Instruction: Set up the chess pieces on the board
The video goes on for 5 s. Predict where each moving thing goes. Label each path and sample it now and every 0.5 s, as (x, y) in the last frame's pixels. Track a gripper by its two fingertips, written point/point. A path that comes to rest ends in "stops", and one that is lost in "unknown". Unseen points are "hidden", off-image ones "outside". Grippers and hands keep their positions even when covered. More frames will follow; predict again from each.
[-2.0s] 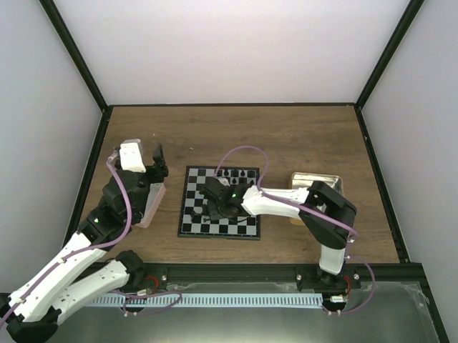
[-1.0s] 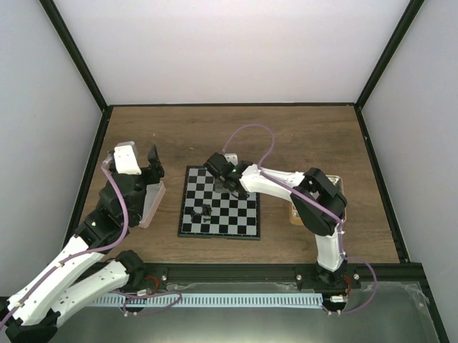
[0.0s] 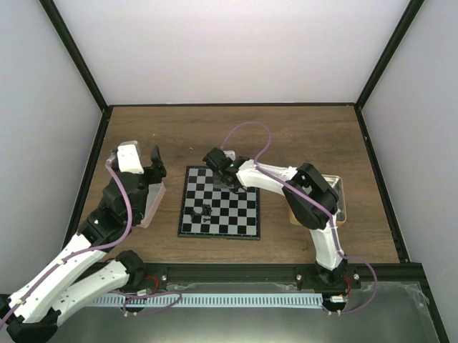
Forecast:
robot's right gripper: (223, 180)/(228, 179) (219, 171)/(227, 170) (215, 200)/(226, 199) (205, 213)/(219, 211) (208, 215)/(222, 212) (208, 216)/(219, 213) (205, 215)/(209, 214) (199, 212)/(205, 210) (203, 213)/(205, 212) (202, 203)/(204, 202) (216, 189)/(218, 189)

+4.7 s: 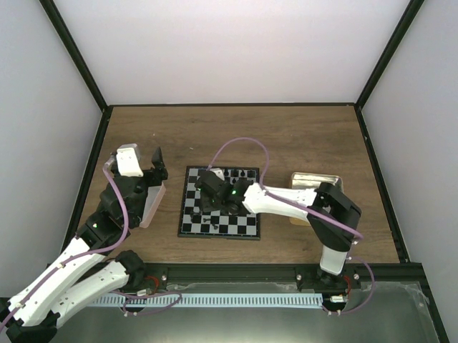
robot's right gripper: (207, 199)/(209, 199) (217, 183)/(219, 183) (216, 180)/(218, 180) (214, 182)/(222, 181) (209, 182)/(220, 180) (206, 216)/(215, 211) (203, 216)/(210, 213) (206, 216)/(209, 214) (208, 216)/(211, 214) stops

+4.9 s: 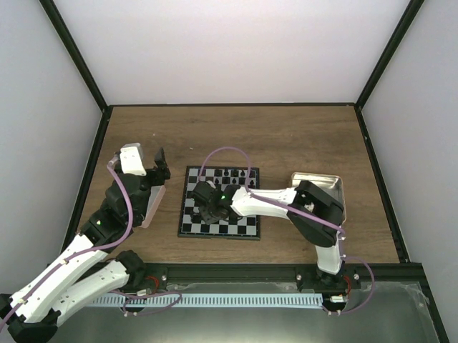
robot's left gripper: (136, 152)/(163, 149) (136, 152)/(163, 149) (167, 161)/(187, 163) (202, 192)/(211, 194) (212, 192)/(218, 194) (215, 192)/(217, 193) (213, 189)/(213, 189) (211, 192)/(212, 192) (208, 183)/(209, 184) (207, 178)/(209, 178) (204, 175)/(212, 176)
robot's right gripper: (208, 214)/(213, 211) (213, 213)/(216, 212) (216, 195)/(219, 196) (221, 182)/(223, 184) (217, 187)/(219, 190) (215, 187)/(217, 190) (216, 184)/(223, 192) (248, 179)/(259, 186) (253, 182)/(264, 189) (248, 184)/(260, 191) (246, 186)/(259, 192)

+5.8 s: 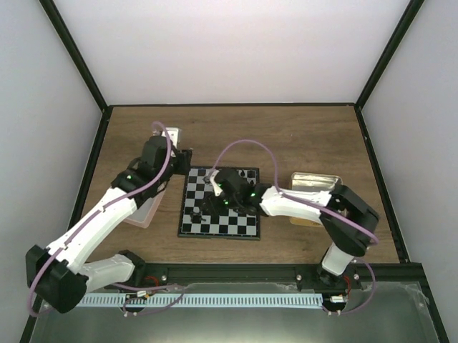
robot's left gripper: (178, 151)/(191, 152) (164, 146)/(180, 147) (162, 145)/(179, 146) (162, 147)/(179, 147) (186, 164)/(202, 161) (209, 177)/(216, 170) (216, 174)/(217, 172) (211, 172)/(211, 171) (190, 173)/(191, 173) (191, 179)/(192, 179) (190, 184)/(199, 184)
robot's right gripper: (201, 204)/(211, 198) (205, 208)/(213, 202) (206, 208)/(211, 203) (208, 205)/(211, 202) (218, 190)/(221, 188) (219, 183)/(223, 181) (215, 181)/(219, 179) (211, 184)/(226, 178) (223, 186)/(240, 182) (227, 185)/(244, 182) (229, 184)/(246, 181)

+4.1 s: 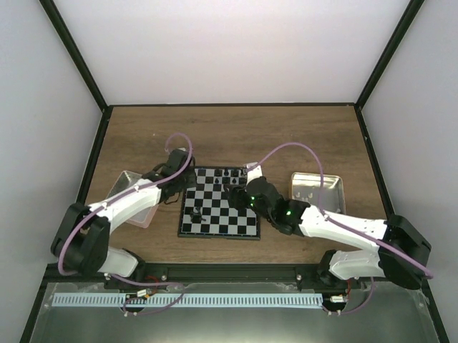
robot's left gripper: (188, 175)/(189, 175) (192, 180)/(192, 180) (191, 184)/(199, 183) (194, 182)/(200, 182) (191, 186)/(199, 185) (194, 186)/(197, 185) (199, 173)/(202, 173) (192, 180)/(200, 180) (194, 186)/(196, 186) (201, 169)/(202, 169) (202, 170)/(204, 170)
robot's right gripper: (224, 186)/(241, 182) (227, 185)/(244, 182) (229, 184)/(246, 181) (230, 184)/(247, 182) (231, 186)/(248, 184) (231, 186)/(248, 184) (234, 185)/(251, 183) (236, 185)/(253, 184) stops

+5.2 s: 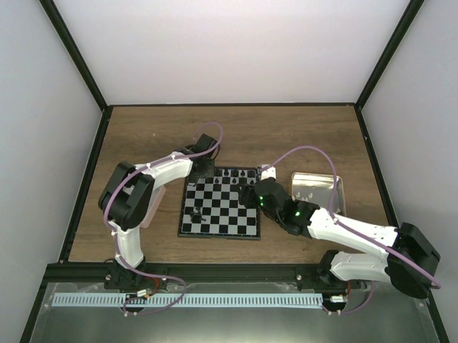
black chess piece: (197, 211) (197, 211) (197, 211) (197, 211) (197, 211) hidden hidden hidden hidden hidden (214, 197)
robot's left gripper: (202, 170)/(203, 170) (197, 171)/(204, 171) (185, 162)/(196, 162) (166, 158)/(179, 156) (136, 148)/(153, 146) (138, 150)/(156, 147) (139, 150)/(157, 147) (142, 151)/(160, 149) (178, 185)/(193, 184) (205, 201)/(214, 202) (211, 201)/(216, 202)
robot's right gripper: (237, 185)/(255, 184) (237, 186)/(254, 185) (225, 195)/(241, 191) (201, 217)/(214, 210) (198, 208)/(211, 205) (196, 209)/(206, 206) (196, 209)/(204, 207) (200, 206)/(205, 205) (217, 190)/(222, 191) (217, 196)/(220, 200) (214, 193)/(216, 197)

